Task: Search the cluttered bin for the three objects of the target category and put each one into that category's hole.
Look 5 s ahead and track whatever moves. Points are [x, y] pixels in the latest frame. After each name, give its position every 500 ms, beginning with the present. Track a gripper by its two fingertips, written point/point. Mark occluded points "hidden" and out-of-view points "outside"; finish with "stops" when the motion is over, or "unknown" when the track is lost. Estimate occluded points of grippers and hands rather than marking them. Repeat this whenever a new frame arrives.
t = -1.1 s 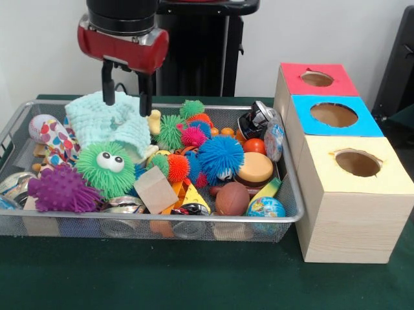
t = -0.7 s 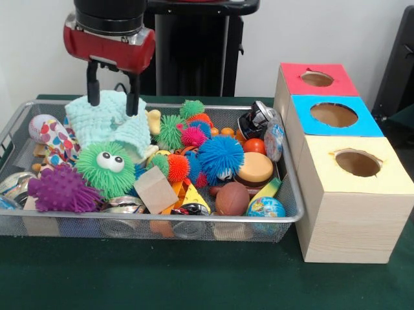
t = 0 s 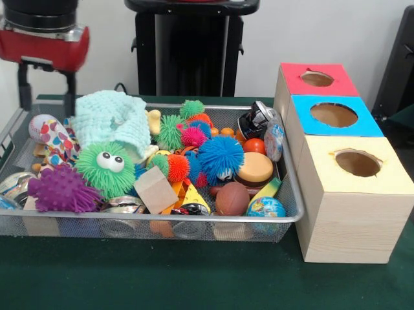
gripper: [65, 116]/[33, 111] [16, 112]/outside [16, 116]/outside [35, 119]/[3, 116] [62, 116]/[30, 114] [77, 113]/[45, 111] [84, 118]/[52, 118] [92, 138]/[62, 138] [104, 158]/[77, 159] [106, 165]/[80, 166] [98, 160]/[71, 161]

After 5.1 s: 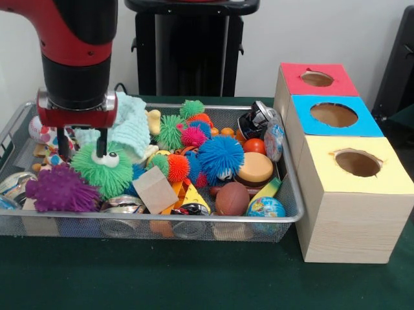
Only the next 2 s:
gripper: [94, 157]/[67, 158] [66, 116]/[35, 114] [21, 48]/outside outside [22, 17]/outside

